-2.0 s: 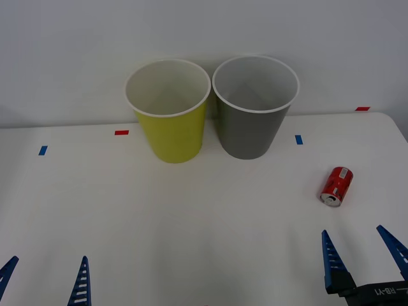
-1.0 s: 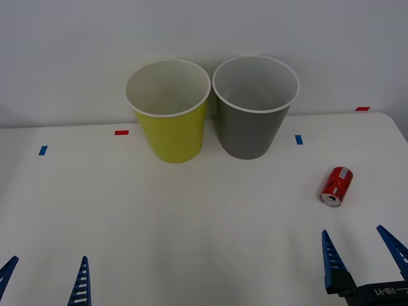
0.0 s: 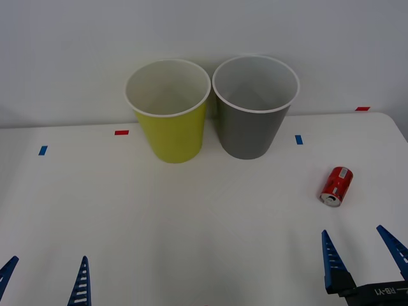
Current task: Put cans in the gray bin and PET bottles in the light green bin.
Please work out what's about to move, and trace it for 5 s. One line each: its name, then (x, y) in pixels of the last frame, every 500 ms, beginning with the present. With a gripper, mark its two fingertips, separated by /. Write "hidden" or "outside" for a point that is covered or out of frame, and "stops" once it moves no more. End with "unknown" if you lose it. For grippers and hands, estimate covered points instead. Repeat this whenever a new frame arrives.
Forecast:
robot's right gripper: (327, 234)/(378, 229) (326, 240)/(376, 237) (334, 242)/(387, 239) (341, 226)/(392, 228) (340, 211)/(387, 221) (342, 200)/(385, 220) (336, 185)/(375, 209) (335, 182)/(374, 204) (334, 179)/(370, 204) (335, 181)/(371, 206) (333, 175)/(370, 198)

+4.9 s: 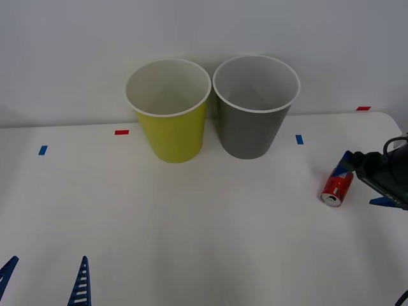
red soda can: (337, 186) (337, 186) (337, 186) (337, 186) (337, 186) (337, 186) (337, 186) (337, 186) (340, 188) (342, 190) (345, 183)
robot's right gripper: (334, 175)/(369, 200) (330, 174)/(368, 194) (333, 170)/(370, 191) (330, 170)/(367, 190) (324, 174)/(361, 194) (320, 176)/(356, 195) (317, 177)/(352, 196) (318, 177)/(354, 194) (329, 184)/(343, 190) (337, 189)/(339, 190) (337, 182)/(339, 183)

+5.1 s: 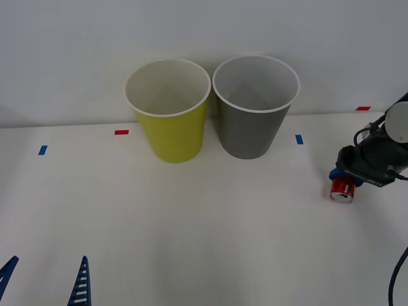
red soda can: (345, 182) (357, 171) (374, 152) (378, 104) (377, 61) (344, 46) (312, 31) (287, 22) (282, 23) (279, 22) (279, 20)
robot's right gripper: (338, 181)/(340, 181) (350, 171)/(351, 171) (365, 149)/(366, 149) (385, 105)/(387, 105) (369, 47)/(371, 47) (328, 6)/(330, 6) outside (279, 8)/(280, 8) (275, 11)/(276, 11) (272, 10)/(274, 10) (270, 10)/(276, 9)

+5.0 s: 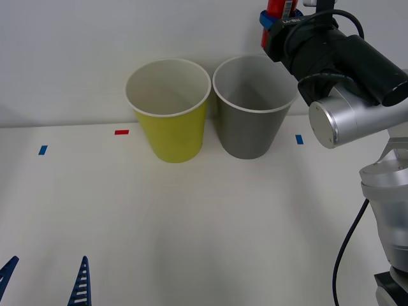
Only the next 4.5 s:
robot's right gripper: (270, 10)/(276, 9) (247, 16)/(291, 8) (245, 18)/(293, 10) (276, 40)/(326, 36) (305, 77)/(356, 76) (327, 114)/(380, 112) (347, 157)/(404, 153) (364, 202)/outside (371, 231)/outside (365, 246)/outside

